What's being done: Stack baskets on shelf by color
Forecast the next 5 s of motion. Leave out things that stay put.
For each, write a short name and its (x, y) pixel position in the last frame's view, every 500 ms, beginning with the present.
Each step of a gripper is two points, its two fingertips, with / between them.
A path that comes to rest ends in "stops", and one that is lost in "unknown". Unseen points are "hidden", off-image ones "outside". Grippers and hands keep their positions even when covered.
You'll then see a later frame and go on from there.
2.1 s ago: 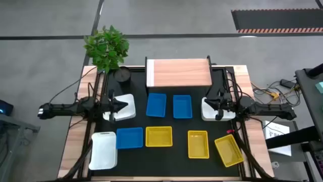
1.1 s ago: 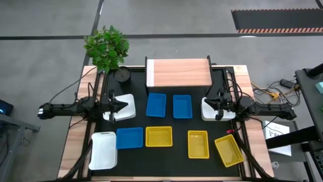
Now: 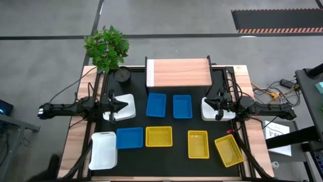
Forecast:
left gripper: (128, 104)/(128, 104) (127, 103)/(127, 102) (118, 99)/(117, 98) (116, 97)/(115, 96) (128, 96)/(127, 95) (149, 97)/(149, 96) (161, 105)/(161, 104) (161, 112)/(161, 108) (159, 114)/(160, 106) (157, 115)/(159, 105) (157, 115)/(158, 107)
right gripper: (204, 101)/(204, 100) (204, 101)/(204, 100) (204, 100)/(205, 99) (208, 97)/(209, 96) (212, 95)/(213, 94) (216, 95)/(216, 94) (217, 95)/(218, 94) (217, 92)/(218, 91) (216, 89)/(217, 88) stops

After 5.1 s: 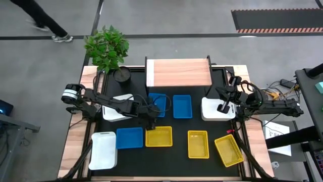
blue plastic basket: (156, 105) (156, 105) (157, 106) (161, 108) (170, 105) (168, 82) (163, 70) (162, 68) (159, 68) stops
left gripper: (156, 115)/(158, 107) (157, 115)/(158, 110) (157, 115)/(158, 113) (162, 117)/(162, 116) (169, 117)/(169, 116) (170, 95)/(170, 93) (167, 81)/(167, 80) (165, 79)/(165, 77) (164, 78)/(164, 77) (163, 79)/(163, 76) (163, 79)/(162, 75)

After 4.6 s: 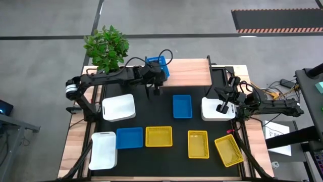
left gripper: (164, 79)/(163, 76) (162, 79)/(161, 75) (161, 80)/(160, 73) (160, 81)/(159, 73) (159, 81)/(158, 72) (158, 99)/(154, 92) (154, 103)/(142, 96) (150, 99)/(134, 94) (148, 97)/(133, 93) stops
right gripper: (213, 88)/(214, 87) (213, 88)/(214, 87) (213, 88)/(214, 87) (213, 88)/(214, 87) (213, 88)/(214, 87) (207, 94)/(209, 92) (198, 106)/(203, 98) (195, 115)/(199, 103) (200, 115)/(202, 105) (198, 114)/(201, 107) (200, 110)/(203, 109)

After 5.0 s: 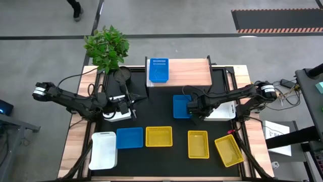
white plastic basket: (218, 109) (212, 113) (206, 116) (200, 108) (194, 91) (188, 74) (185, 70) stops
right gripper: (200, 110)/(203, 109) (204, 118)/(206, 116) (207, 125)/(208, 124) (204, 119)/(205, 118) (197, 104)/(198, 102) (190, 89)/(191, 87) (187, 85)/(188, 83) (185, 84)/(186, 82) (185, 82)/(186, 80) (189, 77)/(190, 76) (192, 73)/(194, 71)

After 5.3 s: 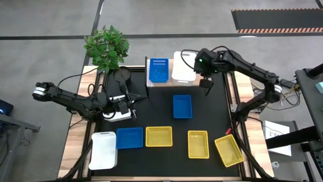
blue plastic basket: (182, 107) (182, 107) (182, 107) (182, 107) (182, 107) (182, 107) (182, 107) (180, 107) (173, 108) (167, 97) (163, 70)
right gripper: (195, 70)/(196, 69) (188, 69)/(193, 67) (187, 69)/(193, 66) (187, 83)/(192, 79) (188, 98)/(192, 92) (188, 113)/(191, 106) (183, 117)/(185, 111) (179, 120)/(180, 115) (175, 120)/(176, 117) (170, 110)/(171, 108) (165, 85)/(166, 83)

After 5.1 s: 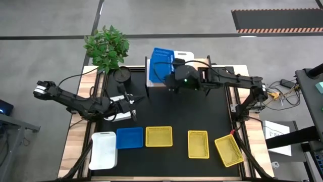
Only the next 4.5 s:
right gripper: (164, 80)/(165, 78) (161, 80)/(162, 78) (160, 80)/(160, 78) (159, 80)/(159, 78) (158, 80)/(158, 78) (162, 78)/(162, 74) (167, 74)/(166, 69) (172, 71)/(171, 64) (182, 88)/(182, 81) (188, 99)/(189, 91)

